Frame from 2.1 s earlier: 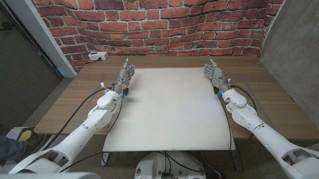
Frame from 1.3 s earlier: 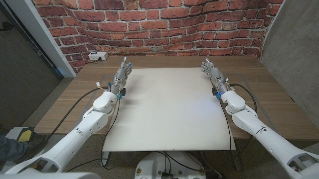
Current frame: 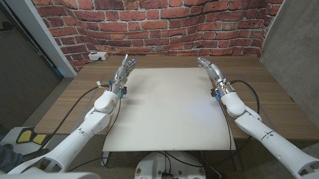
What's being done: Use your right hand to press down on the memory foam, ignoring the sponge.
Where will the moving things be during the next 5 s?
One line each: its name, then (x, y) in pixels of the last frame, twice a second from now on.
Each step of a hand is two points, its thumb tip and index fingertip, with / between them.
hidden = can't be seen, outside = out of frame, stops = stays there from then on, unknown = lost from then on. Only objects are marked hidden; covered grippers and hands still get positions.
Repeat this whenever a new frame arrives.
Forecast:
right robot hand: (199, 58)/(198, 58) (193, 61)/(194, 58) (189, 64)/(193, 58) (186, 67)/(191, 58) (183, 70)/(188, 59) (181, 73)/(186, 62) (181, 76)/(185, 65) (180, 79)/(184, 69) (180, 83)/(183, 73) (180, 84)/(183, 75) (180, 85)/(183, 78)

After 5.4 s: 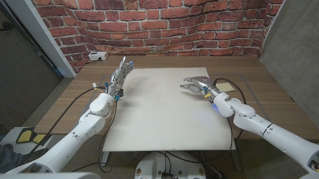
right robot hand: (180, 86)/(183, 80) (180, 88)/(184, 82) (180, 91)/(184, 85) (180, 93)/(184, 86) stops

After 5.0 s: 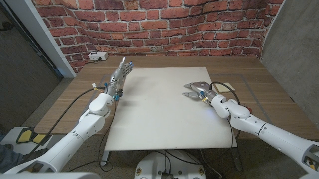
right robot hand: (182, 94)/(184, 86) (182, 92)/(183, 84) (182, 88)/(183, 81) (182, 83)/(184, 75) (183, 79)/(185, 71) (184, 75)/(186, 68) (186, 71)/(188, 64) (191, 65)/(191, 61) (197, 59)/(196, 58) (203, 56)/(200, 56) (208, 54)/(202, 57)

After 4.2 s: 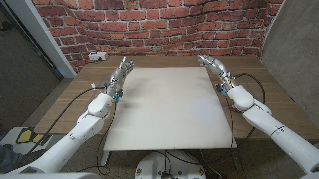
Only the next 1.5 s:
right robot hand: (200, 56)/(198, 56) (205, 55)/(200, 57) (210, 54)/(203, 57) (213, 53)/(204, 57)

